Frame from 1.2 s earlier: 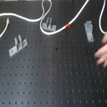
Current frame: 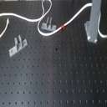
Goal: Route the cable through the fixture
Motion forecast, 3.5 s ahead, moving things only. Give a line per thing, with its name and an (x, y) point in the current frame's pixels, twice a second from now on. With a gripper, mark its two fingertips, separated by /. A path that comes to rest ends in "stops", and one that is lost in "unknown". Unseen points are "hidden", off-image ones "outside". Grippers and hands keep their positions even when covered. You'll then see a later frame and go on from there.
white cable with red tape: (52, 19) (52, 21) (52, 22) (52, 22) (51, 22) stops
robot gripper: (96, 11)/(97, 9) (93, 20)/(94, 18) (90, 24)/(91, 22) (86, 25)/(87, 23) (82, 26)/(84, 24) (82, 27)/(83, 25) (81, 28)/(83, 26) (80, 28)/(82, 26)

